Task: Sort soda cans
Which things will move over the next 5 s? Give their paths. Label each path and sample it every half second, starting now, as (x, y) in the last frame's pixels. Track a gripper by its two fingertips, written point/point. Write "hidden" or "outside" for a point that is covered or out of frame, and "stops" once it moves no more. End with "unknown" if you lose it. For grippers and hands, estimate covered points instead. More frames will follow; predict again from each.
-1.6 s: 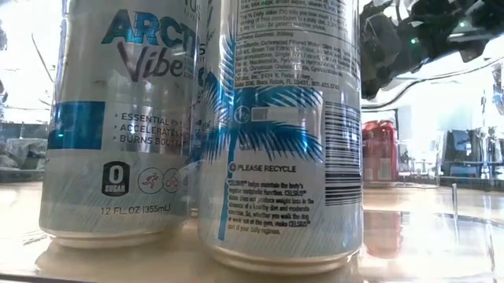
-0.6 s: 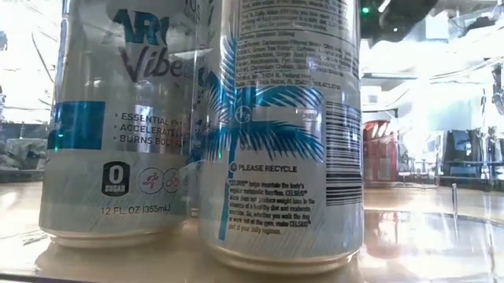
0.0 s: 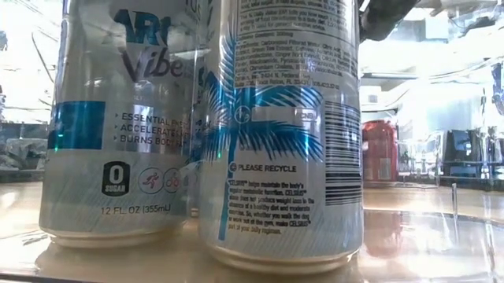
robot's left gripper: (209, 66)/(207, 69) (204, 48)/(202, 48) outside outside outside outside outside outside (162, 48)/(159, 43) (184, 98)/(181, 97) (189, 117)/(188, 115)
robot's right gripper: (226, 35)/(235, 55) (230, 21)/(235, 39) outside outside outside outside outside/(261, 23) outside/(272, 13) outside/(282, 9) outside/(281, 13) outside/(281, 25)

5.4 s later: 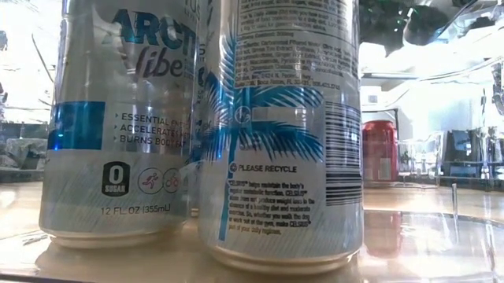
robot's left gripper: (191, 118)/(191, 116) (192, 118)/(191, 116) (200, 85)/(203, 82) (178, 37)/(183, 27) (174, 44)/(178, 32) (175, 49)/(179, 37) stops
robot's right gripper: outside/(281, 25) (278, 24)/(273, 50) (236, 47)/(235, 73) (217, 67)/(214, 88) (200, 88)/(205, 108) (201, 85)/(203, 105) (201, 80)/(204, 94) (201, 90)/(207, 107) (196, 107)/(203, 121) (206, 107)/(210, 115) (219, 107)/(224, 112)

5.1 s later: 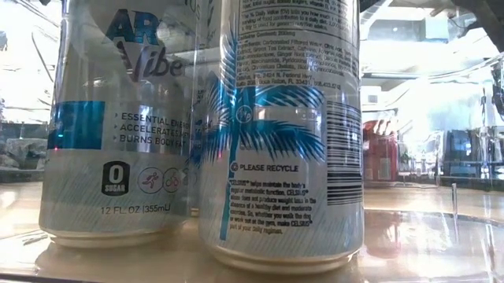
robot's left gripper: (174, 50)/(179, 37) (174, 49)/(179, 37) (173, 53)/(177, 41) (172, 53)/(176, 42) (154, 70)/(158, 65) (130, 90)/(137, 85) (128, 110)/(135, 106) (125, 121)/(132, 118) (127, 115)/(131, 113) (151, 58)/(156, 50) (167, 81)/(173, 74)
robot's right gripper: (219, 108)/(224, 113) (215, 121)/(220, 126) (214, 120)/(223, 129) (221, 94)/(230, 108) (232, 62)/(238, 81) (240, 66)/(244, 88) (244, 47)/(246, 72) (244, 49)/(246, 73) (245, 51)/(247, 75) (246, 53)/(248, 76) (248, 62)/(252, 83)

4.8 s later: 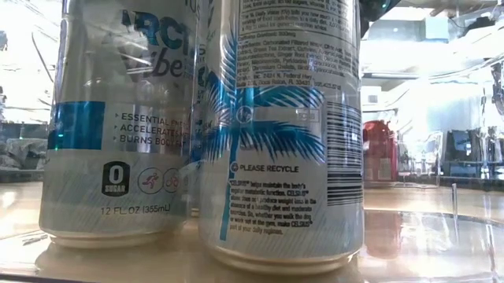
robot's left gripper: (161, 69)/(166, 60) (171, 93)/(178, 91) (170, 111)/(178, 111) (167, 123)/(177, 122) (161, 99)/(169, 96) (120, 61)/(117, 54) (115, 75)/(106, 68) (97, 103)/(86, 99) (100, 113)/(92, 112) (99, 108)/(93, 105) (132, 32)/(131, 18)
robot's right gripper: (247, 59)/(251, 80) (251, 67)/(255, 86) (251, 67)/(255, 87) (251, 67)/(255, 87) (250, 66)/(254, 86) (253, 68)/(256, 88) (253, 67)/(255, 87) (253, 67)/(256, 87) (253, 67)/(255, 87) (253, 68)/(256, 88) (265, 59)/(260, 85)

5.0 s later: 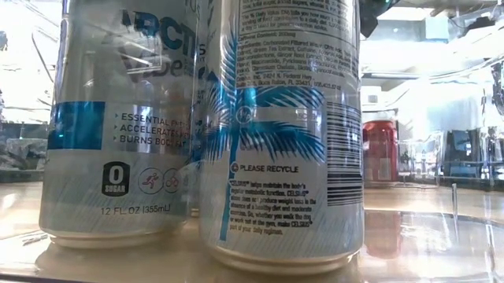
robot's left gripper: (132, 32)/(131, 18) (202, 22)/(203, 10) (216, 66)/(219, 61) (222, 87)/(224, 84) (211, 108)/(214, 108) (209, 116)/(214, 116) (203, 89)/(209, 89) (196, 23)/(203, 12) (193, 29)/(202, 19) (184, 34)/(194, 30) (177, 49)/(188, 48)
robot's right gripper: (265, 59)/(260, 85) (300, 33)/(291, 62) (340, 20)/(331, 49) (344, 26)/(337, 54) (345, 28)/(337, 55) (344, 28)/(337, 55) (338, 36)/(337, 59) (353, 101)/(360, 110) (378, 99)/(386, 101) (410, 123)/(418, 122) (409, 140)/(417, 138)

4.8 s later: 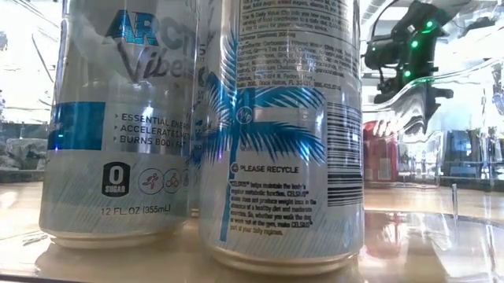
red soda can: (380, 151) (380, 151) (379, 150) (378, 149) (367, 148) hidden hidden hidden hidden hidden hidden
clear plastic bin: (391, 160) (391, 160) (387, 159) (378, 159) (361, 158) (339, 158) (335, 158) (335, 158) hidden hidden hidden
robot's left gripper: (179, 47)/(189, 46) (177, 50)/(187, 49) (177, 50)/(188, 48) (177, 50)/(188, 47) (178, 49)/(189, 45) (178, 49)/(189, 45) (177, 52)/(188, 49) (141, 80)/(148, 77) (120, 118)/(130, 111) (121, 119)/(132, 111) (122, 117)/(135, 109)
robot's right gripper: (409, 135)/(417, 133) (415, 142)/(417, 141) (418, 139)/(419, 139) (397, 137)/(398, 137) (356, 138)/(357, 138) (329, 120)/(332, 120) (376, 108)/(379, 108) (409, 143)/(410, 143) (385, 150)/(386, 150) (351, 150)/(352, 150) (326, 153)/(326, 153)

